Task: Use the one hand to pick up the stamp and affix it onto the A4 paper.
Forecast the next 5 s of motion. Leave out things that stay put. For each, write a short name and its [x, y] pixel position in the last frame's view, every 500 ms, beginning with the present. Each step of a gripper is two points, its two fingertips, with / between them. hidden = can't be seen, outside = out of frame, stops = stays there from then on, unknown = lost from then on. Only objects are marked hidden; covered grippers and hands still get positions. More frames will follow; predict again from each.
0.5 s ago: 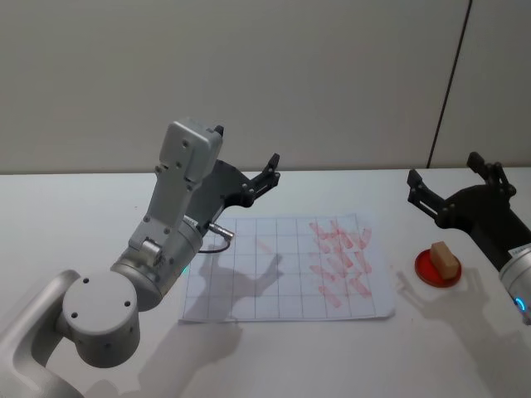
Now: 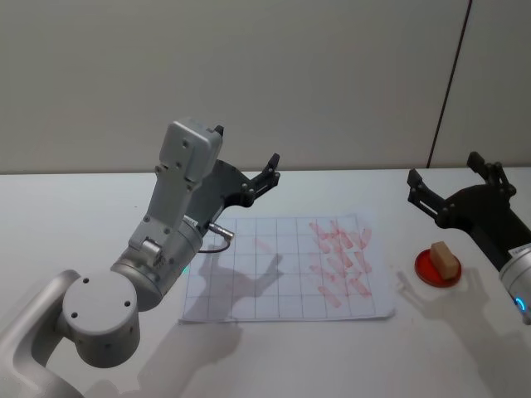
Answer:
wooden stamp: [444, 260] [444, 260] [444, 260] [444, 260] [444, 260] [443, 258] [441, 254] [440, 250] [412, 245] [366, 240] [343, 244]
robot's right gripper: [412, 178]/[468, 161] [412, 178]/[468, 161] [413, 188]/[471, 175] [425, 214]/[482, 203] [422, 238]/[476, 227] [427, 257]/[468, 247] [439, 259]/[456, 255] [439, 256]/[451, 253] [415, 239]/[426, 236] [361, 238]/[372, 233] [335, 247]/[346, 242]

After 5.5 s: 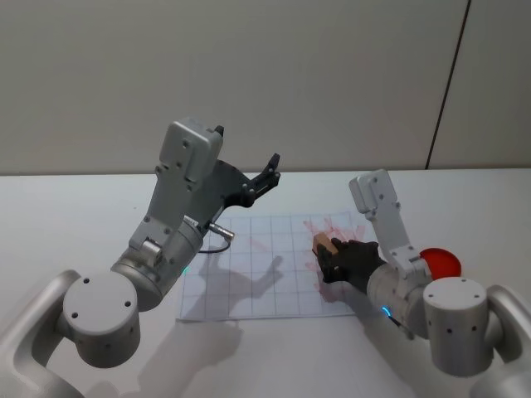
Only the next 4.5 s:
wooden stamp: [326, 250] [323, 251] [323, 246] [342, 212] [381, 214] [413, 237] [428, 247] [437, 254] stops
robot's right gripper: [320, 252]/[330, 247] [317, 257]/[327, 253] [317, 251]/[327, 247] [334, 211]/[345, 208] [377, 216]/[389, 213] [409, 240]/[421, 238] [424, 253]/[436, 251] [424, 254]/[449, 250] [414, 230]/[464, 221] [417, 194]/[474, 181]

